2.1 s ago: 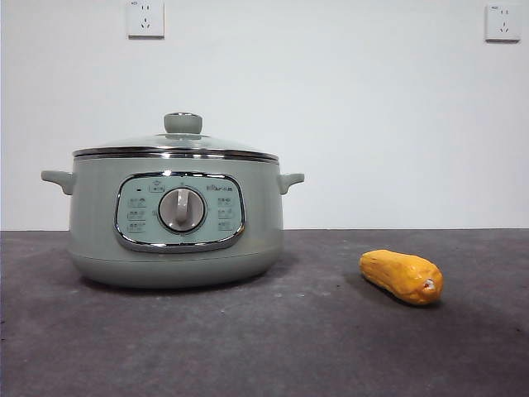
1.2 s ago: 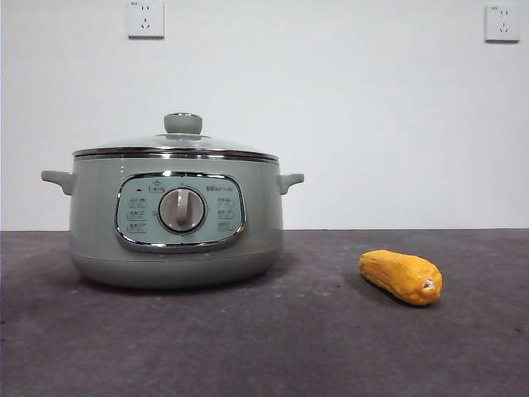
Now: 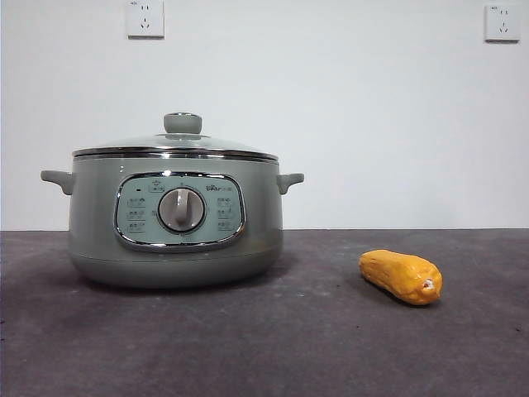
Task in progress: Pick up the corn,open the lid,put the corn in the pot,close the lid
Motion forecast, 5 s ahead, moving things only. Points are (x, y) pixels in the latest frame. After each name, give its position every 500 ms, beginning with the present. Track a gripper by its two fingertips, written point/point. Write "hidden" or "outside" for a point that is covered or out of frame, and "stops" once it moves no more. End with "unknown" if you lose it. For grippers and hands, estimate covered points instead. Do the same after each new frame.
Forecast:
yellow corn cob: (402, 277) (402, 277) (403, 267) (422, 178) (469, 9) hidden hidden hidden hidden hidden hidden
glass pot lid with knob: (177, 143) (177, 143) (177, 143) (177, 143) (177, 143) (177, 143) (177, 143) (177, 143) (167, 129) (84, 3) hidden
left gripper: outside outside outside outside (133, 62)/(184, 38) (158, 116)/(207, 103) (164, 133)/(214, 123) (165, 136)/(205, 133) (164, 129)/(198, 127) outside outside
right gripper: outside (376, 223)/(454, 237) (385, 284)/(444, 282) (414, 191)/(454, 183) (455, 17)/(499, 20) outside outside outside outside outside outside

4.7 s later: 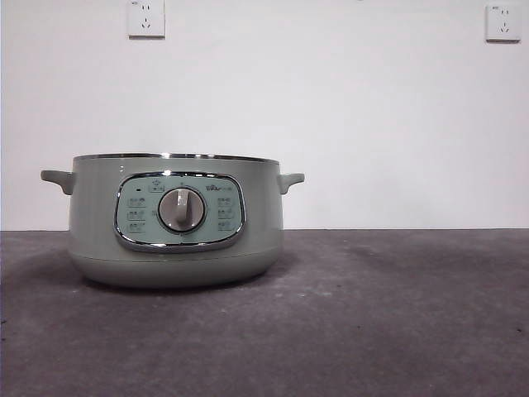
yellow corn cob: hidden (201, 21) (186, 111) hidden hidden hidden hidden hidden hidden hidden hidden
glass pot lid with knob: hidden hidden hidden hidden hidden hidden hidden hidden (121, 43) (161, 104) (176, 141)
left gripper: outside outside outside outside outside outside outside outside outside (146, 85)/(185, 80) (166, 130)/(202, 127)
right gripper: outside (182, 22)/(217, 41) (168, 118)/(203, 128) (176, 176)/(210, 181) (183, 195)/(216, 198) (175, 208)/(222, 213) (162, 153)/(220, 164) outside outside outside outside

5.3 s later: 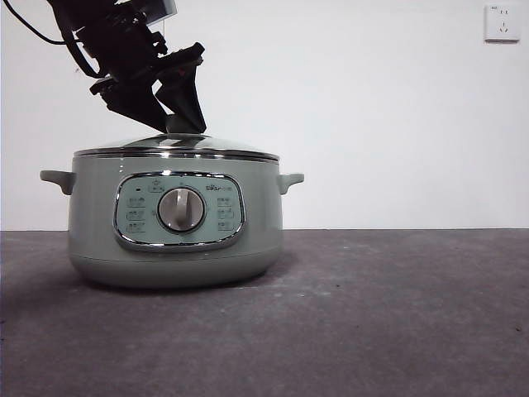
left gripper: (169, 134)/(204, 132) (165, 132)/(212, 127) (127, 38)/(175, 12) outside outside outside outside outside outside outside outside

